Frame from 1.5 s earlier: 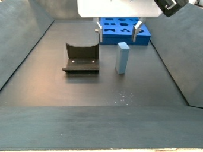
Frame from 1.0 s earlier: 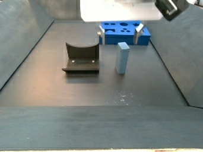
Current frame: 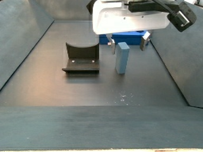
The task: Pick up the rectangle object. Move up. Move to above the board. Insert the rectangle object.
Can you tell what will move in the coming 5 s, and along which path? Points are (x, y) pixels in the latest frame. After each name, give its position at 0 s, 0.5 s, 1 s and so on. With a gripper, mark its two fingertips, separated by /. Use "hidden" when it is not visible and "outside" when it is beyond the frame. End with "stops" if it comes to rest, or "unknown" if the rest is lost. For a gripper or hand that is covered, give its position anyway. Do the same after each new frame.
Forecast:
light blue rectangular block: (122, 58) (125, 57) (127, 56) (130, 55) stops
robot gripper: (114, 54)/(142, 50) (117, 55)/(140, 52) (121, 55)/(139, 53) (125, 56)/(137, 54) (127, 56)/(136, 55) stops

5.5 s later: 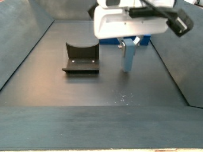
light blue rectangular block: (128, 55) (122, 39) (116, 23) (115, 7) (113, 3) (113, 2) (114, 2) stops
robot gripper: (124, 56)/(134, 55) (116, 40)/(129, 38) (109, 23)/(125, 21) outside outside outside outside outside outside outside outside

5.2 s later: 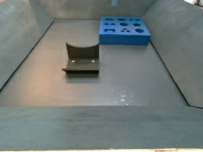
light blue rectangular block: (115, 1) (115, 1) (115, 1) (116, 1) (116, 1) (117, 2) (118, 2) (118, 3) (118, 4) (119, 6) (115, 5)

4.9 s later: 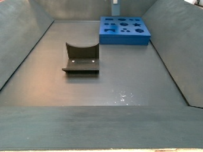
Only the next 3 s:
light blue rectangular block: (116, 5) (112, 6) (110, 7) (110, 9) (108, 11) (103, 15) (100, 18)
blue board with shaped holes: (124, 30) (124, 30) (124, 30) (124, 30) (123, 30) (119, 31) (116, 31)
robot gripper: (115, 2)/(115, 3) (111, 3)/(111, 4) (110, 5)/(110, 6) (109, 6)/(109, 8) (107, 9)/(107, 11) (103, 14)/(103, 16) (100, 17)/(100, 19)

